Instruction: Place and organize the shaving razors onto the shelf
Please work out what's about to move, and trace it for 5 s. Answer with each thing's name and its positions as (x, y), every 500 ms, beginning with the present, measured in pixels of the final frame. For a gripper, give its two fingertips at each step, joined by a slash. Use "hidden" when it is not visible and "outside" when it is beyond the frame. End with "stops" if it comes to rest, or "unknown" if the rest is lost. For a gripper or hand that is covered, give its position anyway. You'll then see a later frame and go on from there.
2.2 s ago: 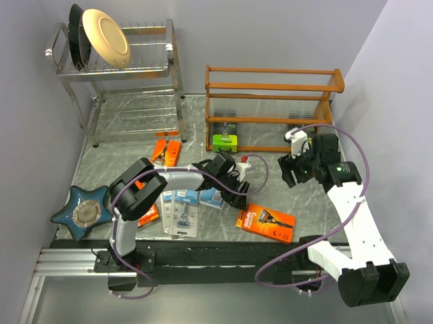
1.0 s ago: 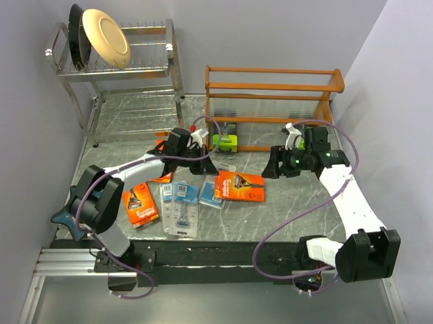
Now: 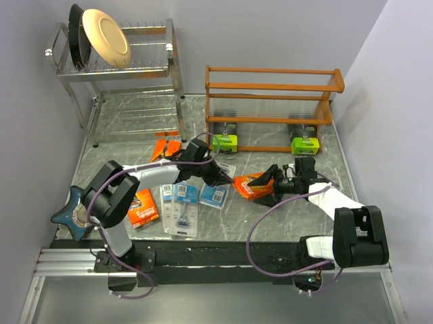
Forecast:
orange razor box: (254, 186) (257, 181) (264, 174) (273, 154) (278, 132) (278, 119) (281, 114) (283, 115) (283, 115) (284, 116) (286, 116)
robot's left gripper: (233, 182)/(233, 182) (234, 188)/(234, 188) (235, 189)/(238, 186) (218, 173)/(227, 160) (229, 160)/(237, 157) (245, 170)/(252, 171) (249, 170)/(256, 172) (256, 168)/(262, 171) (263, 123)/(263, 123) (258, 126)/(258, 126) (274, 124)/(274, 124)
robot's right gripper: (248, 184)/(253, 199) (252, 186)/(255, 194) (256, 187)/(258, 191) (274, 172)/(277, 174) (279, 144)/(282, 146) (277, 131)/(280, 133) (281, 124)/(285, 129) (291, 120)/(298, 128) (301, 132)/(301, 132) (296, 138)/(296, 138) (296, 142)/(296, 142)

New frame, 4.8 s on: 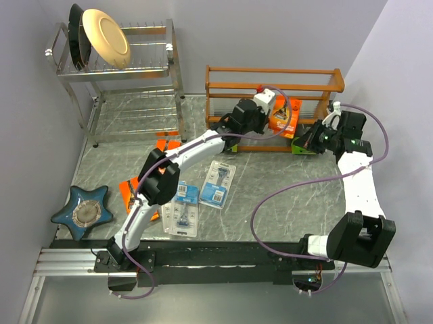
orange razor box: (285, 116) (289, 116) (290, 116) (290, 116) (295, 116) (299, 116) hidden hidden (303, 115) (305, 115) (309, 115)
robot's left gripper: (269, 121)/(269, 121) (275, 129)/(275, 129) (269, 111)/(269, 111) (270, 113)/(270, 113) (279, 114)/(279, 114) (282, 119)/(282, 119) (236, 117)/(236, 117) (222, 137)/(222, 137) (218, 135)/(218, 135) (221, 137)/(221, 137) (224, 138)/(224, 138)
robot's right gripper: (295, 142)/(295, 142) (297, 142)/(297, 142) (299, 141)/(299, 141) (302, 141)/(302, 141) (313, 141)/(313, 141) (315, 141)/(315, 141) (279, 118)/(279, 118) (273, 112)/(273, 112) (279, 111)/(279, 111) (290, 105)/(290, 105) (293, 105)/(293, 105)

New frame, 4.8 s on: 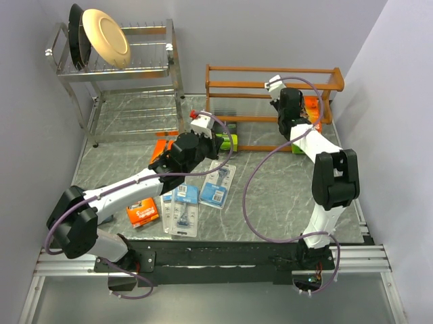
robot's left gripper: (223, 139)/(223, 139) (225, 138)/(225, 138) (226, 138)/(226, 138) (231, 138)/(231, 138) (231, 138)/(231, 138) (232, 140)/(232, 140) (232, 140)/(232, 140) (207, 140)/(225, 148) (158, 153)/(180, 159) (144, 160)/(165, 161) (139, 167)/(150, 164)
robot's right gripper: (292, 104)/(292, 104) (299, 105)/(299, 105) (292, 106)/(305, 100) (298, 132)/(298, 132) (307, 144)/(307, 144) (316, 140)/(316, 140) (316, 139)/(316, 139) (325, 135)/(327, 135) (291, 126)/(314, 120) (267, 138)/(285, 130) (262, 139)/(280, 133)

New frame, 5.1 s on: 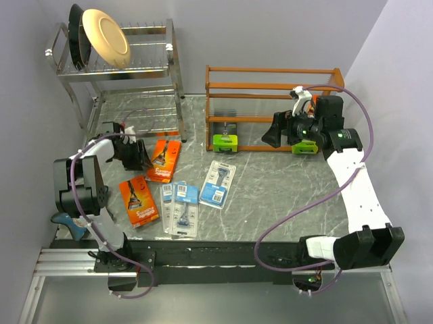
orange razor box: (164, 161) (163, 161) (166, 159) (168, 159) (174, 173) (177, 174) (176, 175) (184, 169) (216, 153) (248, 138) (272, 123)
orange razor box: (139, 201) (137, 210) stops
robot's left gripper: (142, 169)/(152, 166) (147, 182)/(156, 178) (152, 180)/(154, 179) (158, 178)/(159, 177) (165, 191)/(165, 191) (168, 191)/(168, 191) (168, 191)/(168, 191) (168, 200)/(169, 188) (174, 183)/(180, 175) (220, 170)/(222, 171) (231, 171)/(231, 171)
robot's right gripper: (262, 138)/(280, 132) (263, 141)/(281, 135) (261, 142)/(278, 136) (222, 153)/(235, 151) (199, 168)/(211, 177) (180, 181)/(189, 191) (180, 182)/(189, 191) (184, 181)/(187, 184) (229, 167)/(232, 168) (270, 151)/(273, 153) (278, 136)/(281, 139)

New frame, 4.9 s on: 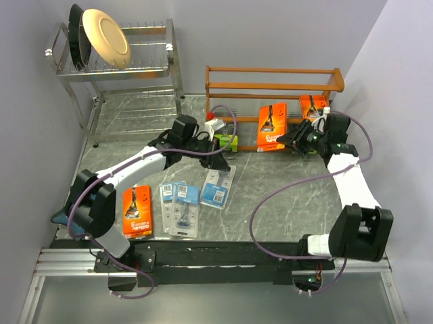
orange razor box: (272, 126) (272, 114) (270, 114) stops
orange razor box: (137, 211) (137, 211) (137, 211) (137, 211) (137, 211) (137, 211) (137, 211) (137, 211) (137, 211) (142, 209) (151, 205)
robot's left gripper: (230, 169)/(230, 169) (232, 171)/(232, 171) (232, 171)/(232, 171) (232, 170)/(232, 170) (225, 165)/(225, 165) (216, 160)/(217, 160) (214, 158)/(215, 158) (174, 156)/(187, 155) (114, 195)/(132, 180) (123, 204)/(133, 194) (135, 199)/(138, 195)
robot's right gripper: (278, 139)/(281, 142) (277, 125)/(280, 128) (272, 118)/(281, 129) (274, 118)/(283, 130) (279, 134)/(281, 136) (275, 140)/(275, 140) (278, 133)/(278, 133) (271, 141)/(279, 148) (253, 155)/(265, 160) (207, 162)/(218, 162) (173, 186)/(183, 185)

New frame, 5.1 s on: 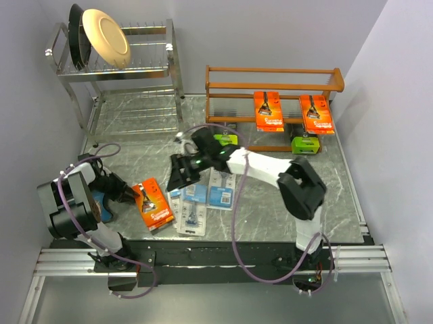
orange razor box: (152, 204) (154, 203) (154, 203) (154, 203) (154, 202) (155, 195) (156, 181) (153, 178) (157, 174) (174, 158) (205, 133)
blue razor blister pack: (222, 186) (225, 187) (227, 187) (231, 187) (235, 188) stops
blue razor blister pack: (193, 209) (196, 210) (197, 210) (203, 211) (208, 211) stops
robot's left gripper: (136, 199)/(138, 195) (137, 198)/(139, 194) (137, 197)/(139, 194) (137, 197)/(139, 194) (137, 197)/(138, 195) (133, 202)/(142, 185) (150, 209)/(157, 191) (155, 188)/(156, 184) (158, 187)/(158, 183) (167, 180)/(168, 178) (197, 148)/(198, 147)
robot's right gripper: (167, 190)/(177, 188) (178, 213)/(186, 213) (177, 216)/(183, 218) (177, 216)/(184, 217) (170, 214)/(176, 216) (173, 209)/(173, 209) (173, 188)/(173, 188) (170, 186)/(173, 188) (162, 184)/(170, 191) (198, 163)/(206, 167) (224, 165)/(232, 162)

